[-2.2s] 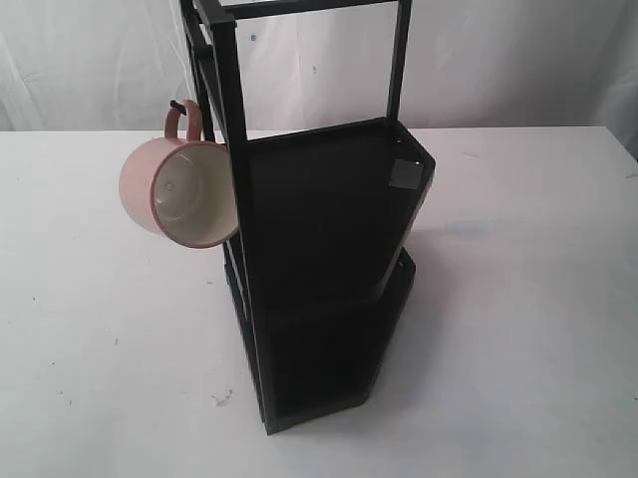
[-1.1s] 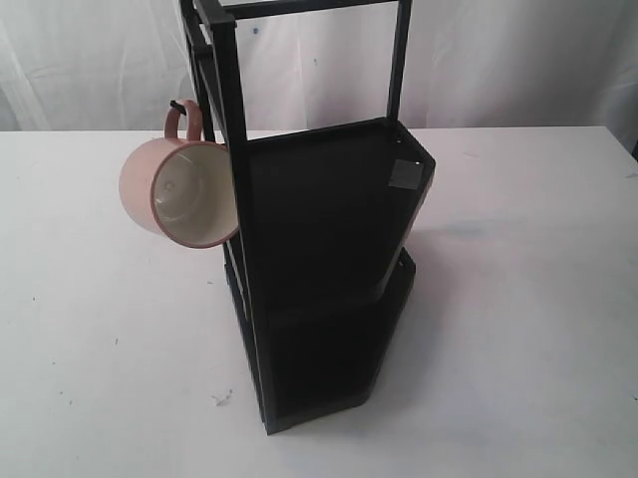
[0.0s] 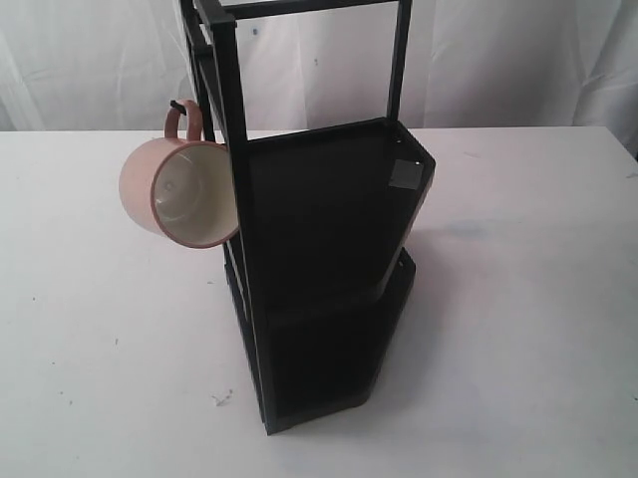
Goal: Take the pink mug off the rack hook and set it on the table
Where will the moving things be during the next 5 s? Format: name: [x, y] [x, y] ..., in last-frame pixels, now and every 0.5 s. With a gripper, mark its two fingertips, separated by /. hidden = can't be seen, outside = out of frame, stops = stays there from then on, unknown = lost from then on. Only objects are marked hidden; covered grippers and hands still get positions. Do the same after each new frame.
pink mug: [180, 188] [180, 188] [180, 188] [181, 188] [185, 187] [195, 184] [186, 181] [177, 181] [172, 179] stops
robot's left gripper: outside outside/[47, 385] [35, 276]/[93, 301] [113, 186]/[173, 205] [151, 171]/[212, 186] [146, 164]/[210, 180] [115, 162]/[183, 181] [83, 138]/[156, 154] [81, 134]/[155, 151] [91, 126]/[165, 142] [99, 121]/[172, 138]

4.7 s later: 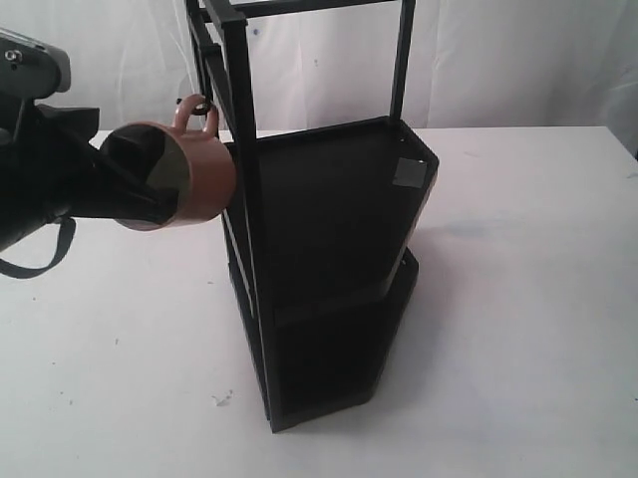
pink mug: [170, 172] [169, 182] [170, 181] [170, 183] [170, 183] [168, 178] [166, 172] [165, 171] [159, 162] [149, 158] [130, 168]
robot's left gripper: [96, 116]/[169, 132] [106, 129]/[178, 150] [117, 147]/[186, 167] [116, 145]/[185, 164] [111, 141]/[182, 159] [118, 147]/[187, 166] [135, 146]/[155, 150] [135, 146]/[154, 150] [129, 137]/[149, 141] [119, 128]/[139, 132] [88, 122]/[110, 126]

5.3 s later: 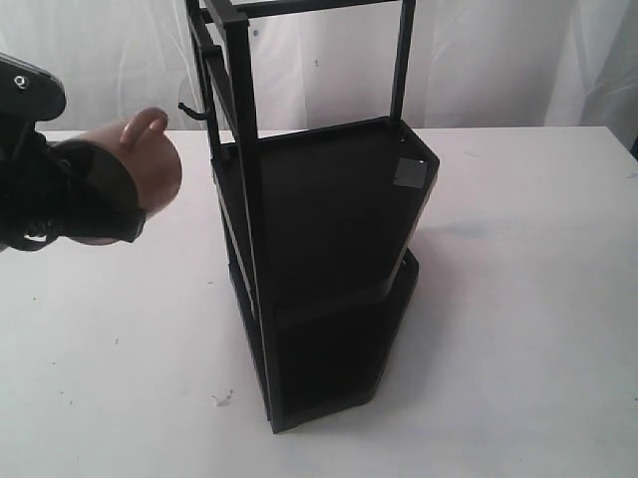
pink mug: [116, 179] [118, 241] [112, 245] [108, 255] [121, 285] [134, 315] [115, 363] [47, 436] [65, 376] [108, 339] [117, 354]
robot's left gripper: [72, 148]/[93, 153] [82, 201]/[101, 211] [72, 198]/[90, 209] [62, 205]/[81, 215] [38, 184]/[58, 194] [33, 215]/[53, 225] [135, 313]/[148, 325] [29, 409]/[42, 423] [37, 342]/[51, 353] [88, 326]/[102, 335] [98, 340]/[111, 348]

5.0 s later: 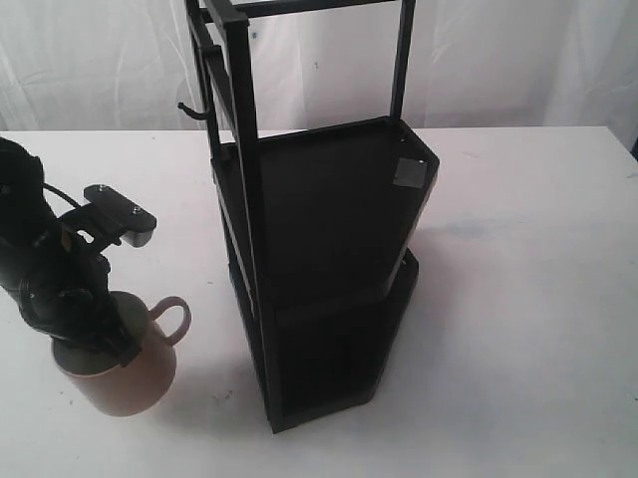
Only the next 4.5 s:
pink mug: [117, 354] [129, 362] stops
robot's left gripper: [98, 340]/[111, 348] [108, 351]/[121, 359] [98, 327]/[136, 346] [65, 279]/[107, 295] [7, 303]/[11, 305] outside outside outside stops

